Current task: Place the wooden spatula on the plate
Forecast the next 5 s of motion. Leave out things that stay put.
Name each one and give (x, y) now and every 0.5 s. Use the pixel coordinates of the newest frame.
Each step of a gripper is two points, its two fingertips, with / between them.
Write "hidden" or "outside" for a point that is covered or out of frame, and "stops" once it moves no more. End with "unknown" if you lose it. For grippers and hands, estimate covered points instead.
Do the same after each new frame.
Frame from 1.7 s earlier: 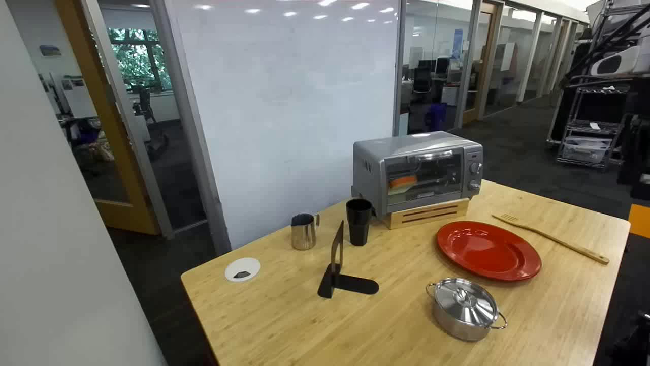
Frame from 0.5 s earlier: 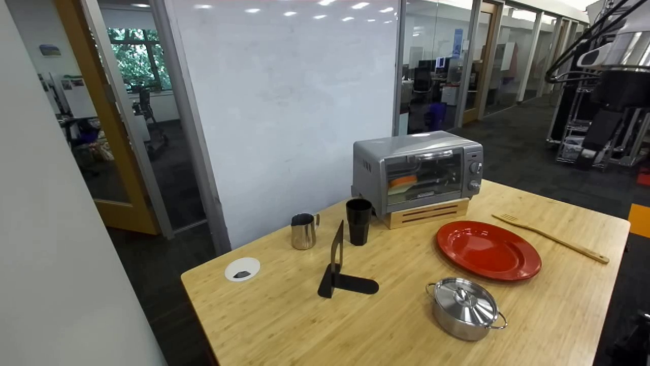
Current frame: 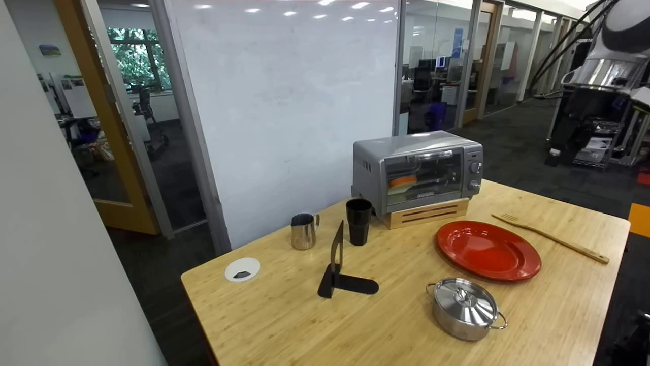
gripper: (563, 164)/(551, 166) (551, 182)/(533, 187) (560, 197)/(542, 204) (564, 199)/(547, 207) stops

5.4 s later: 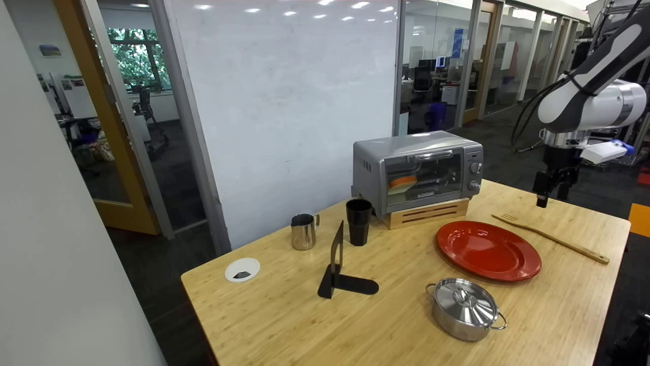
gripper: (561, 199)/(543, 207) (559, 205)/(539, 213) (563, 215)/(544, 223) (555, 223)/(537, 232) (552, 225)/(536, 234) (562, 229)/(548, 239) (568, 233)/(558, 245) (565, 235)/(555, 248) (560, 238)/(552, 246) (556, 240)/(553, 243) (556, 237)/(552, 240)

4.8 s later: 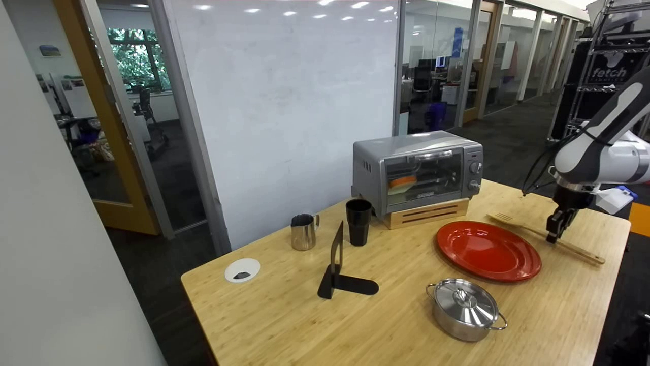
wooden spatula: (545, 236) (553, 232) (546, 228) (530, 233) (527, 244) (524, 249) (515, 244) (507, 248) (498, 252) (493, 255) (493, 255)
gripper: (554, 239)/(551, 242) (562, 235)/(559, 237) (557, 231)/(553, 234) (540, 235)/(536, 238) (536, 247)/(535, 251) (535, 252)/(534, 257) (524, 245)/(525, 250) (512, 244)/(513, 249) (504, 251)/(505, 257) (504, 244)/(508, 259) (525, 234)/(531, 254)

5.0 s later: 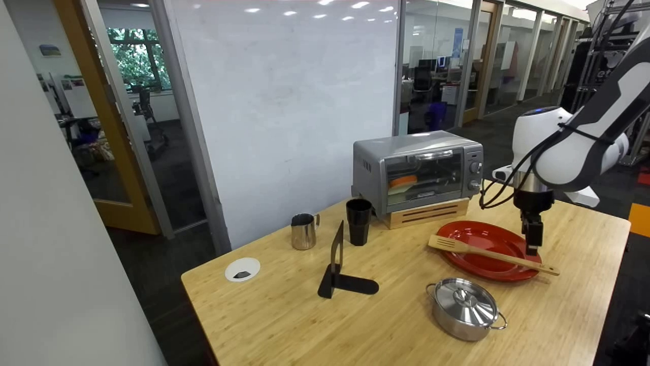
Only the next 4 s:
gripper: (525, 234)/(531, 254) (564, 236)/(575, 258) (587, 242)/(593, 260) (591, 232)/(597, 248) stops

